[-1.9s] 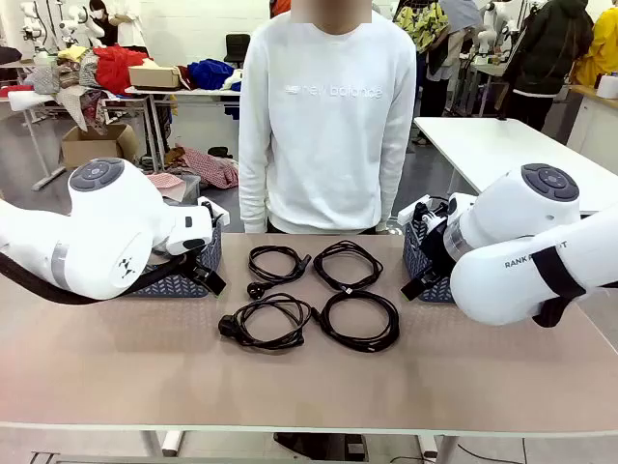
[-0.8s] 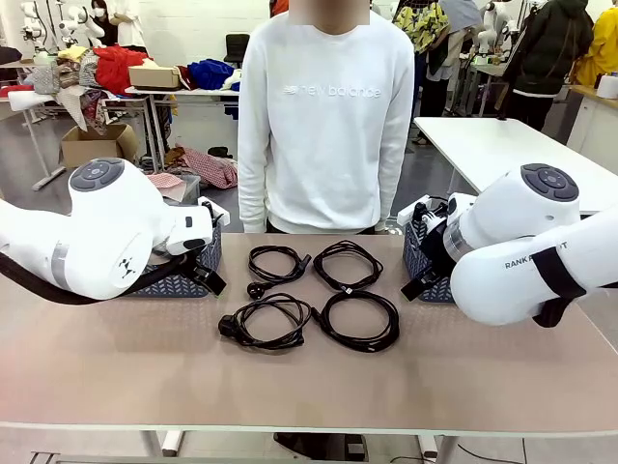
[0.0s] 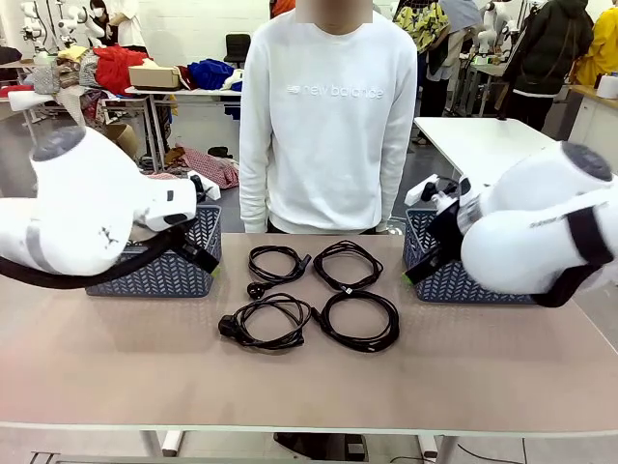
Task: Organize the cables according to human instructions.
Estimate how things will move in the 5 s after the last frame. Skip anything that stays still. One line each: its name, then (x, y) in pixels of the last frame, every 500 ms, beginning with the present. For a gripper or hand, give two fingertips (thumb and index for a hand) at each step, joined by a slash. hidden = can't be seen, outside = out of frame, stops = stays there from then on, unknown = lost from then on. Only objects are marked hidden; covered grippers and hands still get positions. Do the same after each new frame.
hand on the left: outside outside outside outside outside outside (267, 244)/(261, 254) (253, 205)/(247, 219) (174, 184)/(161, 207) (174, 207)/(164, 233) (175, 206)/(165, 232)
robot's left gripper: (215, 272)/(187, 252) (189, 266)/(172, 243) (164, 262)/(156, 238) (159, 262)/(151, 239) stops
robot's right gripper: (432, 258)/(406, 279) (455, 232)/(436, 252) (471, 227)/(460, 246) (476, 231)/(469, 249) stops

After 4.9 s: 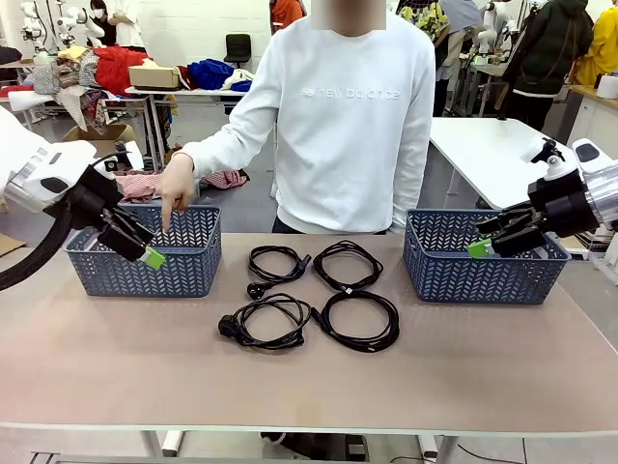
robot's left gripper: (159, 262)/(151, 239) (175, 276)/(171, 249) (214, 319)/(220, 284) (224, 331)/(232, 296) (224, 330)/(232, 295) (229, 340)/(239, 305) (243, 351)/(256, 317) (246, 359)/(260, 326) (250, 363)/(263, 330) (254, 364)/(264, 338) (260, 354)/(263, 344)

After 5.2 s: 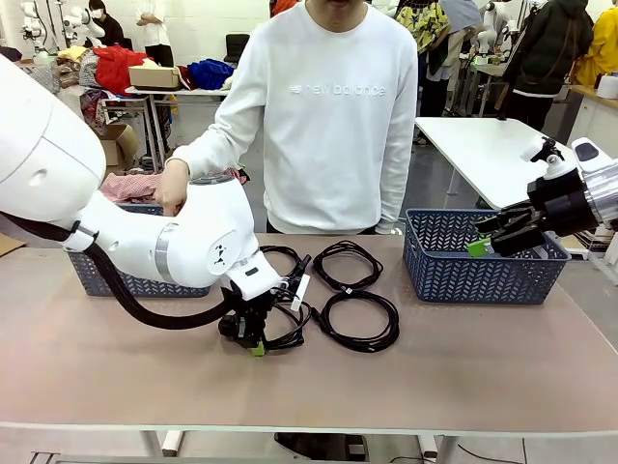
coiled black power cord with plug: (267, 322) (267, 324) (266, 295) (247, 236) (220, 215) (220, 215) (207, 213) (175, 211) (154, 215) (155, 218) (159, 264)
hand on the left: (177, 208)/(168, 232) (219, 175)/(210, 193) (267, 189)/(263, 207) outside outside outside outside outside outside outside outside
robot's left gripper: (262, 349)/(263, 346) (262, 352)/(264, 346) (264, 322)/(266, 316) (241, 255)/(244, 250) (215, 234)/(216, 229) (218, 235)/(219, 231) (204, 232)/(206, 227) (166, 228)/(168, 224) (152, 232)/(154, 228) (154, 236)/(156, 232) (154, 242)/(159, 226)

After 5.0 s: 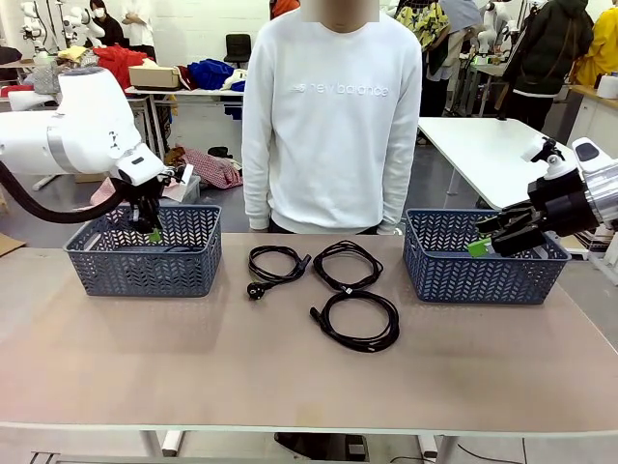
hand on the right: outside outside outside outside outside outside outside outside (371, 214)/(378, 218) (422, 194)/(440, 204) (448, 192)/(473, 206)
robot's left gripper: (154, 242)/(159, 226) (154, 241)/(163, 218) (152, 244)/(164, 222) (153, 244)/(164, 222) (181, 243)/(187, 220) (210, 272)/(211, 245) (215, 297)/(215, 269) (216, 303)/(216, 273) stops

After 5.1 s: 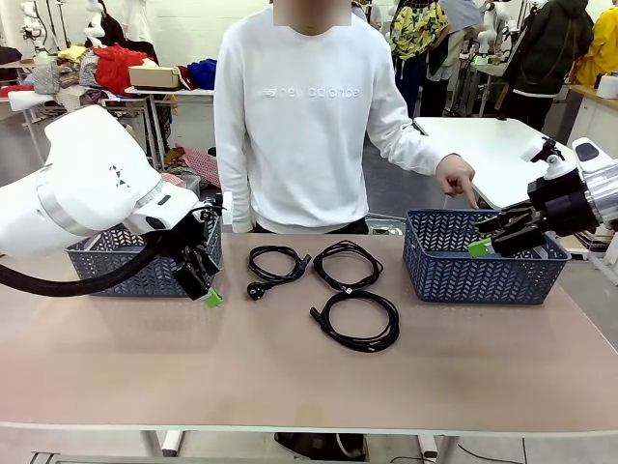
robot's right gripper: (478, 231)/(471, 250) (478, 231)/(471, 250) (459, 237)/(450, 256) (419, 253)/(406, 277) (387, 277)/(374, 303) (385, 278)/(372, 304) (383, 283)/(371, 309) (365, 299)/(351, 326) (353, 308)/(337, 336) (348, 316)/(332, 343) (347, 322)/(331, 350)

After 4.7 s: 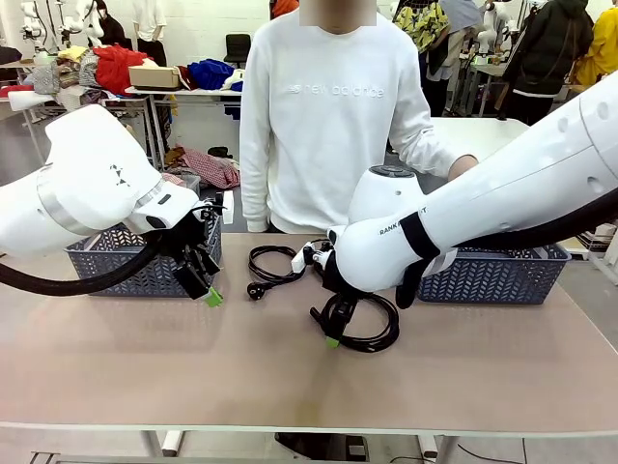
thick coiled black cable: (357, 321) (357, 321) (357, 321) (355, 319) (348, 316) (366, 292) (384, 268) (417, 239) (444, 221) (460, 215) (460, 215)
hand on the right: (458, 194)/(480, 211) (457, 193)/(479, 210) (456, 192)/(478, 209) (447, 190)/(470, 205) (439, 191)/(459, 204) outside outside (383, 211)/(394, 218) outside outside outside
robot's right gripper: (348, 318)/(332, 346) (348, 323)/(332, 352) (344, 329)/(332, 350) (339, 336)/(335, 342) (338, 338)/(336, 341) (344, 329)/(342, 333) (375, 296)/(375, 299) (424, 260)/(425, 263) (453, 239)/(455, 243) (468, 232)/(469, 235) (466, 233)/(468, 236)

